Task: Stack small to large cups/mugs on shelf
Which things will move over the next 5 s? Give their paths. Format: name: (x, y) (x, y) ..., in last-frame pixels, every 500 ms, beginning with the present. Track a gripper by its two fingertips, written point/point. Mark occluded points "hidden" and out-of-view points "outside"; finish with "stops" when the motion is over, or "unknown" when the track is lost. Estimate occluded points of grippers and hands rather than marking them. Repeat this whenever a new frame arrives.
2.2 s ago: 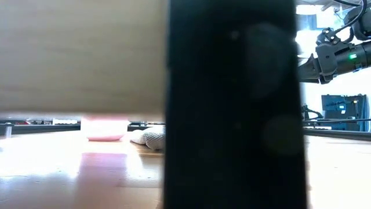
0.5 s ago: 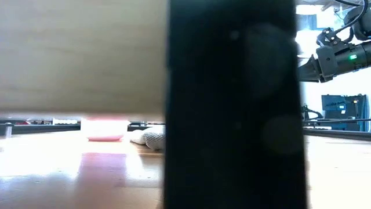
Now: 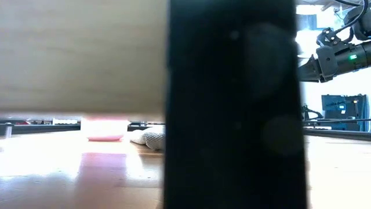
pink cup: (104, 123) (105, 123) (104, 123) (93, 123) (87, 123) (85, 123) (84, 123) (83, 123) stops
robot's left gripper: (124, 82)/(124, 81) (116, 81)/(116, 80) (105, 84)/(105, 82) (92, 86)/(92, 85) (89, 88)/(89, 87) (94, 89)/(94, 88) (97, 90)/(97, 90) (99, 91)/(99, 91) (94, 92)/(97, 87) (94, 92)/(95, 85) (96, 91)/(96, 84)

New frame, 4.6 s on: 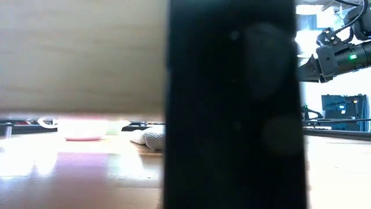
robot's left gripper: (95, 92)/(95, 85) (100, 88)/(100, 79) (110, 74)/(99, 66) (130, 70)/(109, 67) (129, 75)/(105, 73) (128, 91)/(103, 91) (125, 102)/(100, 102) (127, 102)/(104, 102) (129, 102)/(107, 102) stops

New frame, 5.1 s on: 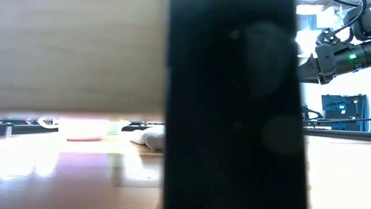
pink cup: (81, 123) (81, 123) (82, 123) (84, 123) (87, 123) (87, 123) (81, 111) hidden hidden hidden hidden
robot's left gripper: (127, 102)/(109, 102) (124, 102)/(112, 102) (123, 102)/(114, 102) (120, 102)/(116, 102) (118, 102)/(118, 102) (116, 102)/(116, 102) (108, 89)/(108, 89) (94, 53)/(93, 53) (44, 32)/(44, 32) outside outside

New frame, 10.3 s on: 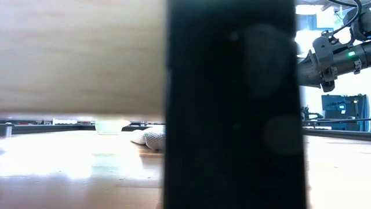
robot's left gripper: outside outside outside outside outside (98, 5)/(104, 3) (105, 31)/(112, 30) (108, 50)/(115, 50) (102, 63)/(110, 63) (96, 75)/(106, 76) (96, 84)/(106, 85)

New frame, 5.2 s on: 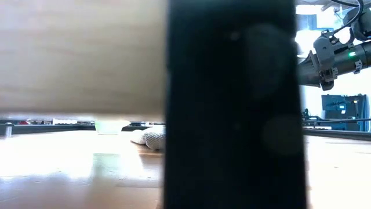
robot's left gripper: (94, 88)/(104, 89) (92, 97)/(103, 97) (95, 97)/(105, 97) (95, 97)/(105, 97) (95, 97)/(105, 97) (95, 97)/(105, 97) (95, 97)/(105, 97) (100, 97)/(100, 97) stops

